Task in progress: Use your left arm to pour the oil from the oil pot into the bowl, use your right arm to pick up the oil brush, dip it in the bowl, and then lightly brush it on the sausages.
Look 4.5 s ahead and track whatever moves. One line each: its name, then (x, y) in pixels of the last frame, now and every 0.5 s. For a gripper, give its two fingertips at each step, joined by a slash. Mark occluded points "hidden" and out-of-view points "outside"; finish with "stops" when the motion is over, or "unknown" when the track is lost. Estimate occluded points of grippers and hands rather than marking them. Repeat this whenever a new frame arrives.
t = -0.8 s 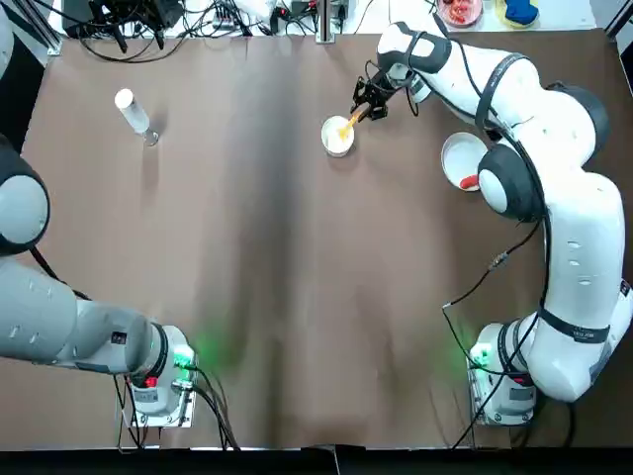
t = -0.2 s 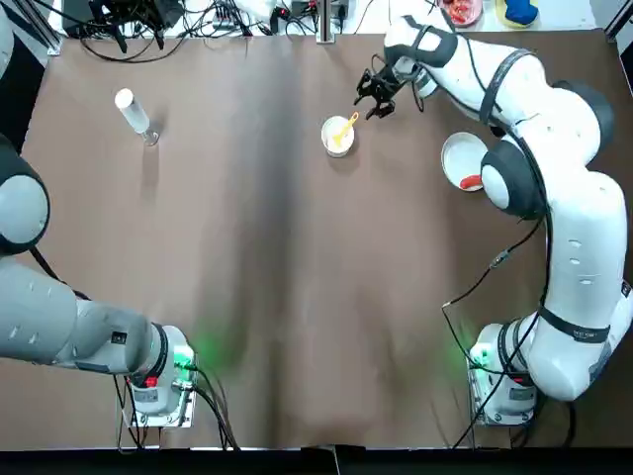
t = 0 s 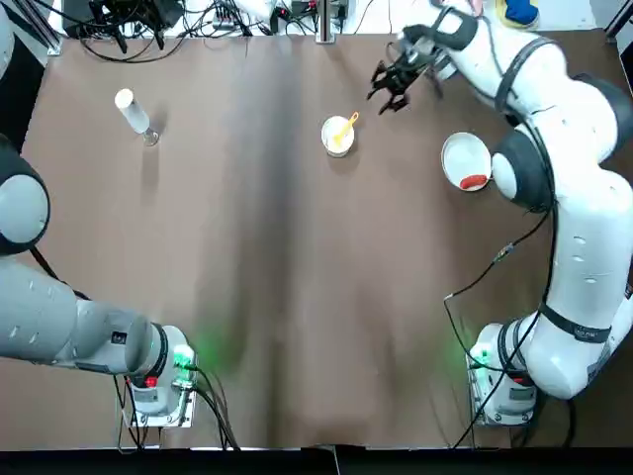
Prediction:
right gripper: (367, 99)/(380, 114) (420, 68)/(440, 84) (462, 46)/(490, 61) (481, 44)/(513, 50) (490, 56)/(525, 54) (503, 61)/(538, 57) (513, 52)/(549, 49) stops

